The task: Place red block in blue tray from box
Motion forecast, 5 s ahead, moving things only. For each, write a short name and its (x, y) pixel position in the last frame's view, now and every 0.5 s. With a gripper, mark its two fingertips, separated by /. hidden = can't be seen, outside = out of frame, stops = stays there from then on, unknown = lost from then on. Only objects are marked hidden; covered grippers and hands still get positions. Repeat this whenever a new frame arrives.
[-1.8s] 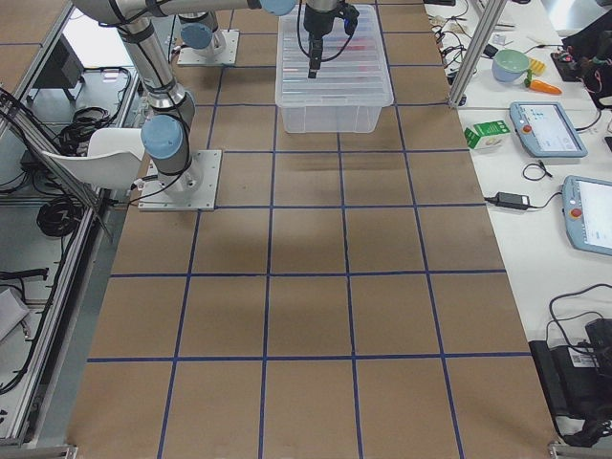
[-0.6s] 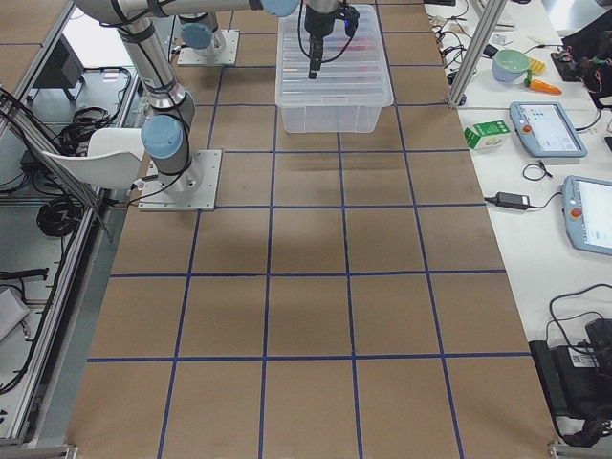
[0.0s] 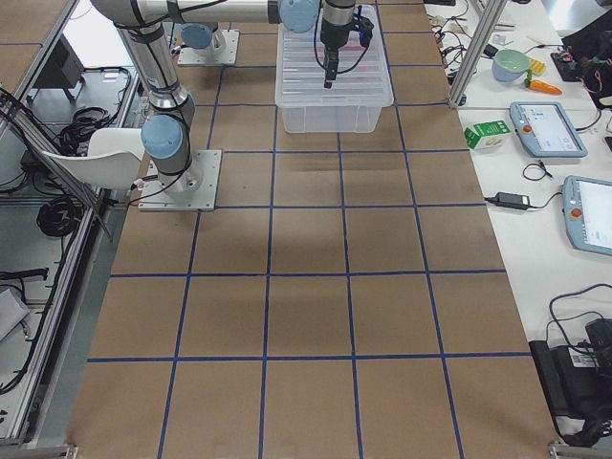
clear plastic box lid: (333, 54) (333, 54) (333, 54) (333, 54) (333, 54) (333, 56) (333, 62) (334, 69) (334, 75) (334, 81) (334, 86)
robot's right gripper: (327, 69)/(328, 88) (339, 84)/(340, 102) (346, 94)/(347, 113) (344, 99)/(346, 118) (345, 103)/(347, 121) (349, 105)/(351, 123) (351, 112)/(353, 131) (353, 120)/(356, 140) (354, 126)/(357, 146) (355, 135)/(359, 155) (355, 141)/(359, 161)

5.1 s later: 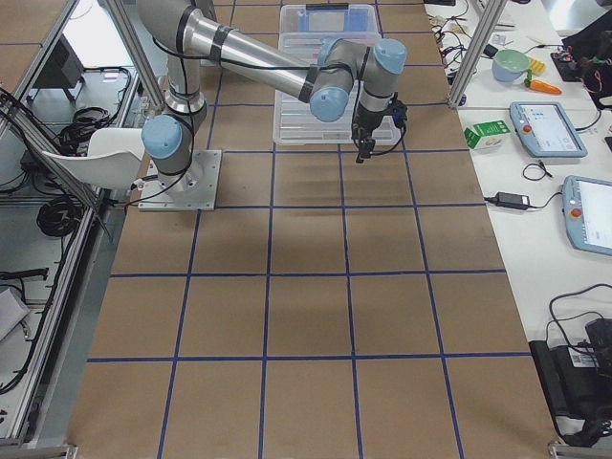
robot's left gripper: outside outside outside/(325, 12) (322, 17)/(318, 28) (321, 23)/(317, 34) (319, 30)/(315, 40) (317, 33)/(313, 44) (315, 39)/(312, 49) (314, 45)/(311, 55) (315, 48)/(312, 56) (315, 50)/(314, 54)
robot's right gripper: (355, 141)/(359, 162) (354, 143)/(359, 164) (355, 139)/(360, 159) (347, 118)/(352, 138) (329, 90)/(332, 111) (319, 74)/(320, 93) (317, 66)/(318, 86) (315, 65)/(317, 86) (315, 65)/(317, 85) (314, 68)/(315, 88) (313, 70)/(315, 90)

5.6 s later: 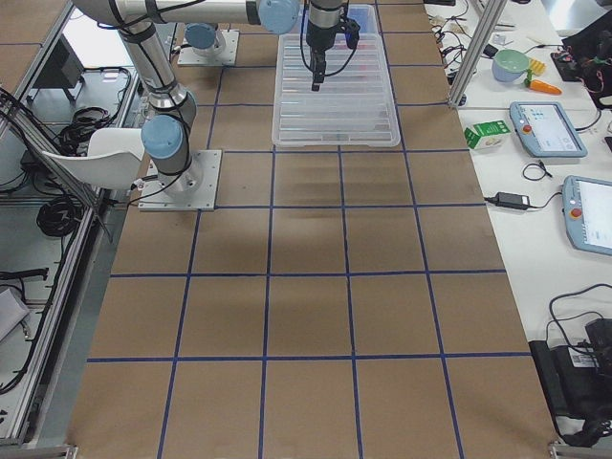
clear plastic box lid: (334, 88) (334, 88) (334, 88) (334, 88) (334, 88) (334, 88) (334, 88) (334, 87) (334, 84) (334, 74) (333, 64)
robot's left gripper: (317, 33)/(316, 37) outside/(315, 4) outside outside/(323, 2) (325, 15)/(324, 17) (326, 14)/(327, 18) outside outside outside outside outside
robot's right gripper: (313, 71)/(315, 90) (313, 71)/(315, 91) (318, 81)/(319, 100) (326, 110)/(329, 132) (337, 136)/(341, 159) (335, 151)/(338, 174) (330, 154)/(334, 176) (330, 152)/(334, 174) (330, 147)/(334, 169) (332, 135)/(334, 156) (331, 122)/(331, 142)

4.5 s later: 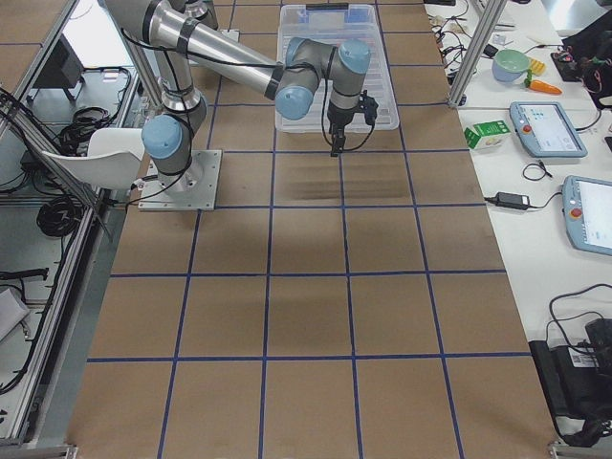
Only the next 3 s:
clear plastic box lid: (334, 74) (333, 64) (333, 57) stops
robot's right gripper: (332, 134)/(334, 156) (331, 122)/(331, 142) (330, 115)/(329, 134) (336, 110)/(335, 129) (335, 88)/(335, 107) (319, 68)/(318, 88) (313, 68)/(312, 88)

